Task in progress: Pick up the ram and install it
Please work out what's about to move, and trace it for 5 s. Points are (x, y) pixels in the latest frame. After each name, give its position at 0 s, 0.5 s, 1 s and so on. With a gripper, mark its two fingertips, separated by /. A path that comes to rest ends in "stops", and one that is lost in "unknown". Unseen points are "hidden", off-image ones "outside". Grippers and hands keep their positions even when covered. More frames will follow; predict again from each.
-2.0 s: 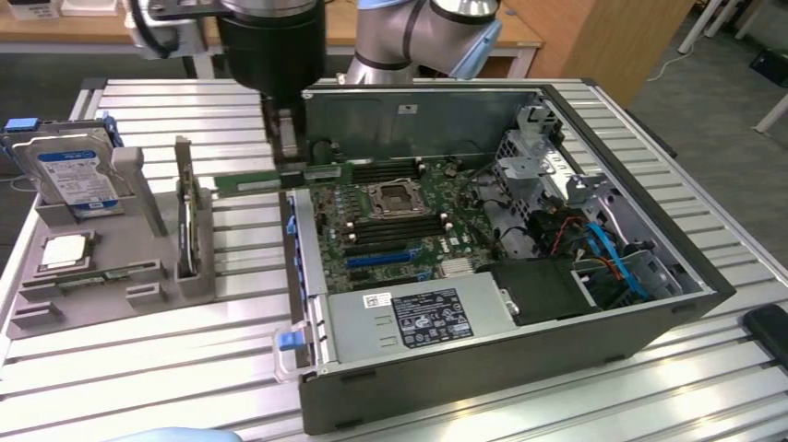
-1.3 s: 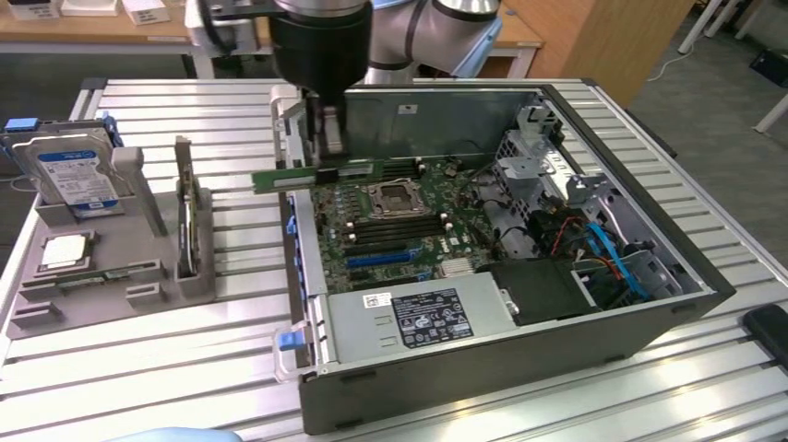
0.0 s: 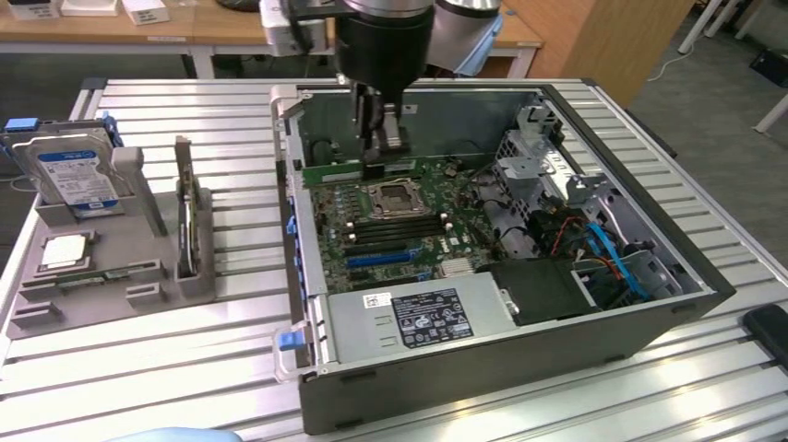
green RAM stick: (362, 172) (378, 170) (396, 168) (416, 166) (431, 165) (443, 165) (442, 161) (442, 158) (441, 155) (438, 148) (436, 144)
gripper: (368, 173)/(368, 175) (385, 171)/(386, 173) (403, 169)/(404, 172) (420, 168)/(421, 170) (436, 166)/(437, 169) (448, 165)/(449, 168) (449, 165)/(450, 167) (447, 161)/(448, 163) (444, 155)/(445, 157) (441, 149)/(442, 151) (438, 143)/(439, 145)

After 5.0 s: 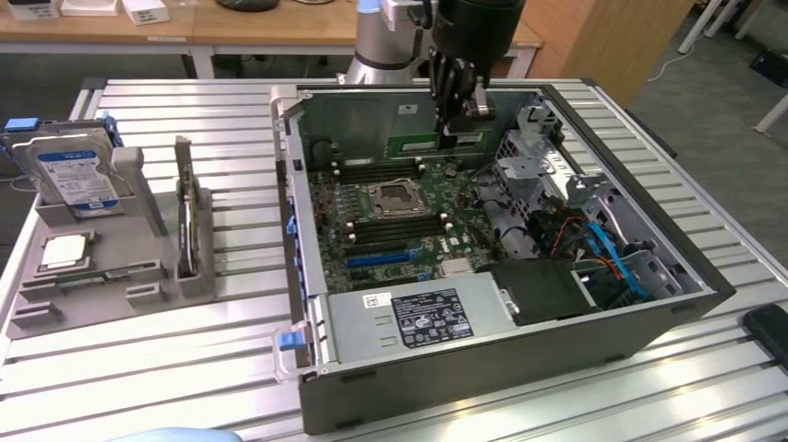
green RAM stick: (436, 144) (433, 139) (432, 139) (432, 139) (432, 139) (431, 140) (430, 143) (428, 148) (426, 150) stops
gripper: (438, 143)/(439, 145) (435, 137)/(436, 139) (435, 137)/(436, 139) (435, 137)/(436, 139) (435, 137)/(436, 139) (434, 139)/(435, 141) (432, 143)/(433, 145) (430, 148)/(431, 150) (429, 152)/(430, 154) stops

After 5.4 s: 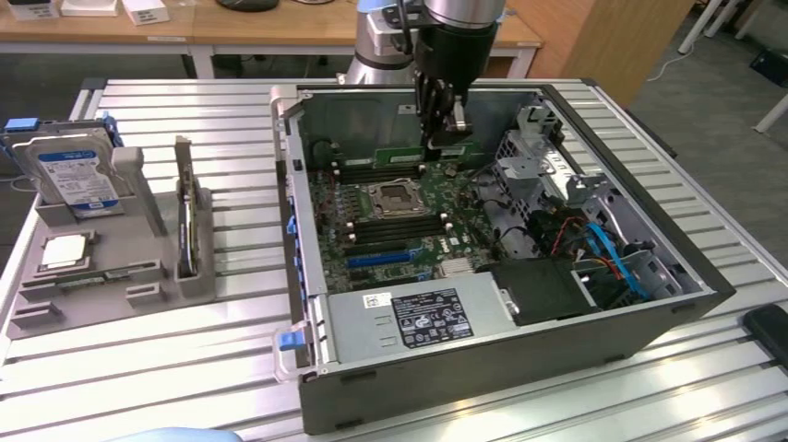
green RAM stick: (421, 156) (418, 159) (416, 163) (415, 166) (414, 168) (413, 170) (411, 174) (410, 178) (408, 181) (407, 184) (406, 187)
gripper: (423, 157)/(424, 159) (420, 160)/(421, 162) (417, 163)/(418, 165) (415, 168)/(416, 170) (415, 169)/(415, 171) (415, 170)/(416, 172) (414, 176)/(415, 178) (413, 180)/(414, 182) (412, 183)/(413, 185) stops

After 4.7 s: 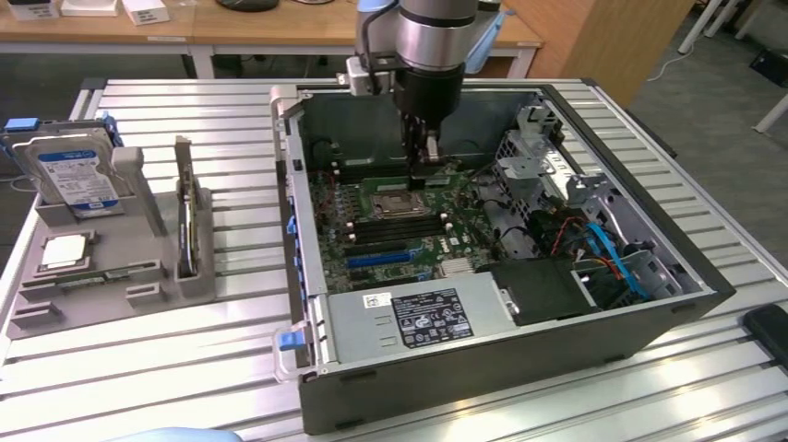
green RAM stick: (406, 185) (405, 188) (404, 190) (403, 194) (403, 195) (403, 196) (401, 200) (400, 203) stops
gripper: (410, 186)/(411, 188) (409, 188)/(409, 190) (407, 191)/(408, 193) (405, 194)/(406, 196) (405, 195)/(406, 197) (405, 197)/(406, 199) (404, 200)/(404, 202) stops

